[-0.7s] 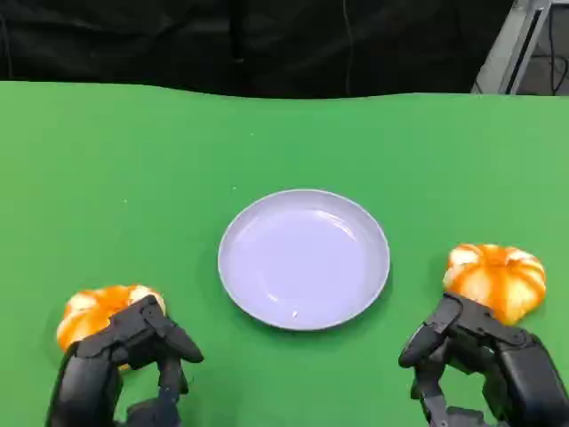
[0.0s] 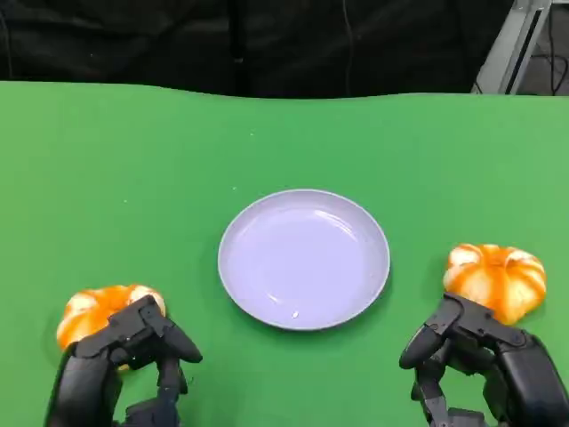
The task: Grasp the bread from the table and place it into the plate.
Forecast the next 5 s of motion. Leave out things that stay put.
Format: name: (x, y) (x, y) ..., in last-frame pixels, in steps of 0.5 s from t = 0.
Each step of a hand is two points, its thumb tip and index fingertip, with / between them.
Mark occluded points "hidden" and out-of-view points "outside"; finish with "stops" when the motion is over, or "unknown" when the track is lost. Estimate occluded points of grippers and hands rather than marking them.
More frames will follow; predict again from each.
orange striped bread: (111, 326) (111, 326) (111, 326) (111, 326) (116, 323) (135, 316) (165, 276) (213, 243) (274, 228) (317, 234) (330, 262)
left robot hand: (186, 391)/(201, 359) (171, 378)/(180, 311) (157, 365)/(160, 262) (142, 364)/(153, 261) (136, 354)/(152, 280) (159, 334)/(165, 288) (187, 299)/(189, 264) (228, 274)/(236, 238) (286, 259)/(297, 223) (315, 262)/(336, 211) (303, 283)/(339, 203)
right robot hand: (413, 398)/(401, 365) (410, 399)/(398, 366) (407, 399)/(395, 366) (409, 399)/(397, 366) (409, 399)/(396, 366) (408, 398)/(395, 365) (406, 397)/(393, 364) (405, 398)/(391, 365) (403, 400)/(390, 367) stops

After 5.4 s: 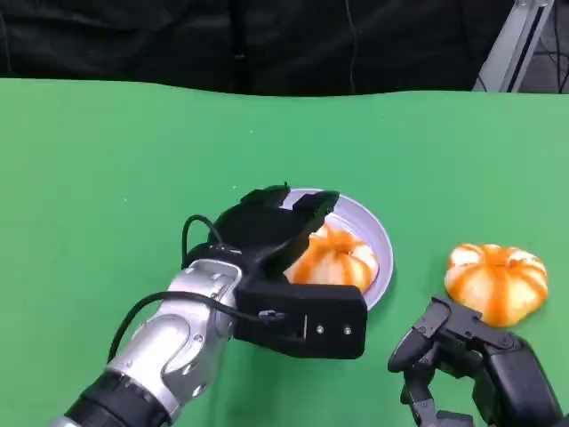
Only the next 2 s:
left robot hand: (298, 283)/(338, 195) (280, 283)/(299, 200) (238, 313)/(249, 247) (193, 365)/(207, 316) (194, 373)/(204, 323)

